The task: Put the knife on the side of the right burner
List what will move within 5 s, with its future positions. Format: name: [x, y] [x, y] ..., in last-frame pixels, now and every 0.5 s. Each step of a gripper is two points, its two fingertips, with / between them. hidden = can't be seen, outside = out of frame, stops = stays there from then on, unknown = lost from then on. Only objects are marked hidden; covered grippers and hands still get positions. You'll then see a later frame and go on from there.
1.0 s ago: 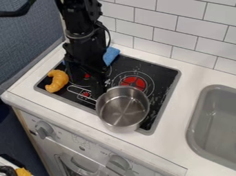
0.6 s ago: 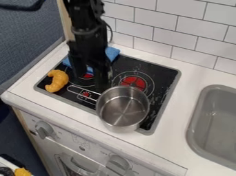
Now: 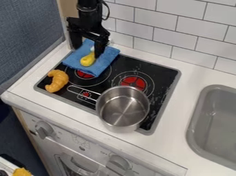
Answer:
yellow-handled toy knife: [94, 54] [94, 54] [92, 53] [115, 59] [138, 64] [150, 70] [155, 75] [159, 79] [156, 79] [154, 80] [153, 80]
black robot gripper: [76, 48]/[97, 57] [78, 54]/[98, 62] [80, 58]/[92, 64] [102, 64]/[116, 70] [125, 69]/[141, 77] [137, 75]/[153, 83] [142, 81]/[157, 89] [145, 85]/[161, 92] [139, 76]/[159, 85] [134, 68]/[158, 78] [131, 63]/[157, 73]

